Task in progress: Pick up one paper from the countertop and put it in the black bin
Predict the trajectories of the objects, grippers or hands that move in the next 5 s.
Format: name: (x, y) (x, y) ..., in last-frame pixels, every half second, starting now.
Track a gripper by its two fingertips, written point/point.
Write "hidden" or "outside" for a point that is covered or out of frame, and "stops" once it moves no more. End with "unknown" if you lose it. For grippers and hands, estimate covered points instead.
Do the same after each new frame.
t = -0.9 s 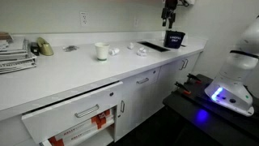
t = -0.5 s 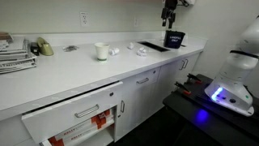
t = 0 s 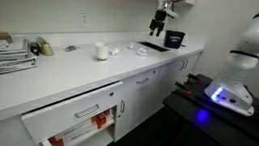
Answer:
crumpled white paper ball: (142, 52) (142, 52) (141, 52) (139, 51) (150, 40) (163, 28) (171, 25) (179, 22) (183, 22) (178, 28) (177, 30)
gripper: (157, 37)/(151, 36) (147, 47)/(141, 47) (143, 51)/(140, 51) (141, 49)/(141, 49) (146, 38)/(146, 38) (167, 23)/(167, 23) (175, 17)/(175, 17) (180, 17)/(180, 17) (186, 19)/(185, 19) (179, 26)/(179, 26) (179, 27)/(175, 27)

